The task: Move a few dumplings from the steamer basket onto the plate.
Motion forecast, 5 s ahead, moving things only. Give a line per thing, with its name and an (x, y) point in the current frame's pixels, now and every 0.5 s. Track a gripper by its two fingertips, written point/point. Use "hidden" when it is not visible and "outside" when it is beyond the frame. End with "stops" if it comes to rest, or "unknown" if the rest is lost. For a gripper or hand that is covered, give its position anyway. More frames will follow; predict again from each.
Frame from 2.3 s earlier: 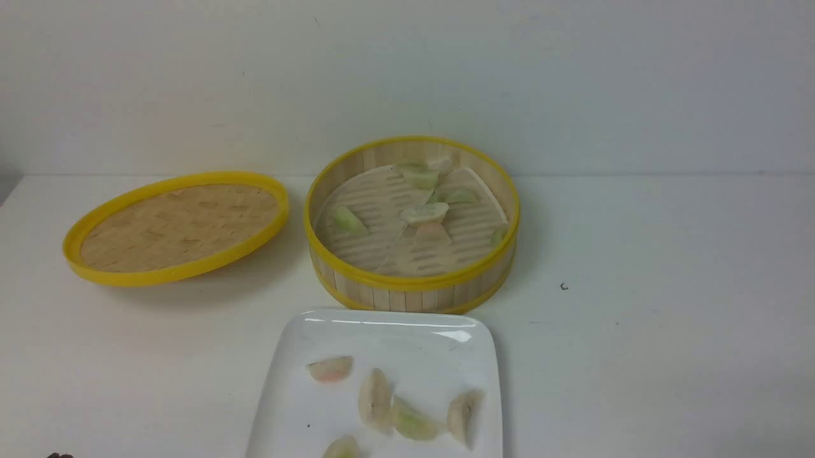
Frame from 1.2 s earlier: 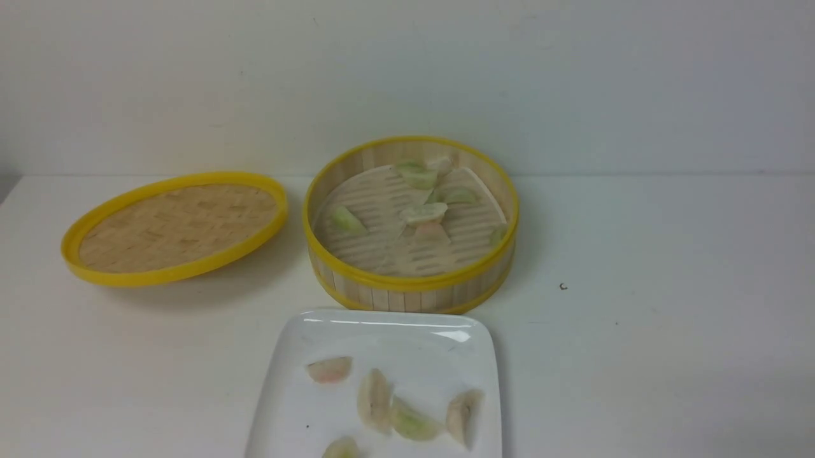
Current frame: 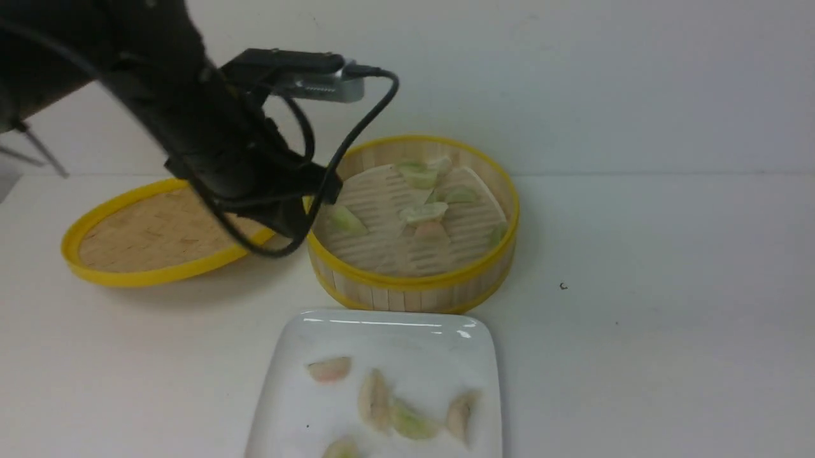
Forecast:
pale green dumpling: (348, 221) (347, 221) (345, 221) (345, 148) (306, 254) (281, 386) (283, 434) stops
pink and white dumpling: (430, 232) (429, 232) (426, 232) (425, 232) (425, 232) (425, 232) (425, 232) (422, 232) (423, 278) (428, 335) (430, 351)
robot's left gripper: (295, 228)/(295, 228) (329, 202)/(356, 207) (327, 215)/(369, 219) (334, 200)/(359, 203) (291, 174)/(325, 179) (265, 410)/(296, 419) (257, 399)/(314, 415) (168, 340)/(168, 340) (64, 322)/(64, 322) (74, 323)/(74, 323) (78, 325)/(78, 325)
robot's right gripper: outside outside outside outside (762, 246)/(762, 246) (516, 200)/(521, 198) (431, 207)/(461, 188) (416, 248)/(441, 230) (435, 188)/(448, 182) (438, 356)/(452, 347) (461, 277)/(483, 265)

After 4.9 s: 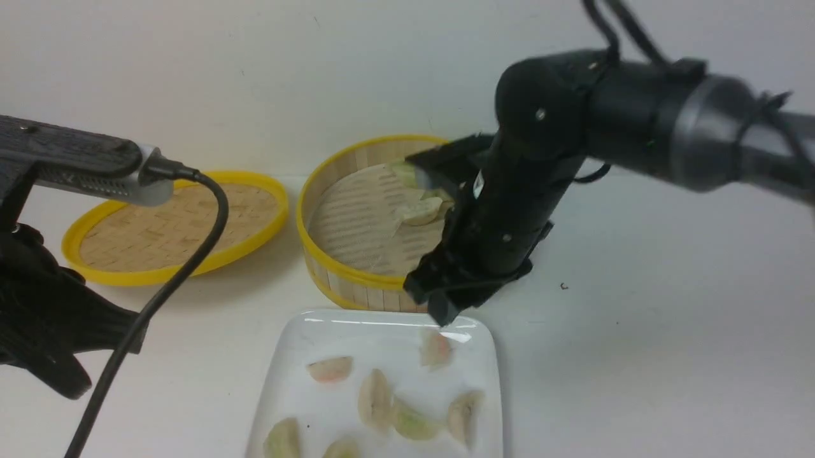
pink and white dumpling: (436, 349) (420, 355) stops
robot's left gripper: (77, 325)/(77, 325) (145, 326)/(145, 326) (180, 302)/(180, 302) outside outside (54, 443)/(54, 443) outside stops
robot's right gripper: (438, 320)/(468, 303) outside outside outside outside outside outside outside outside outside outside

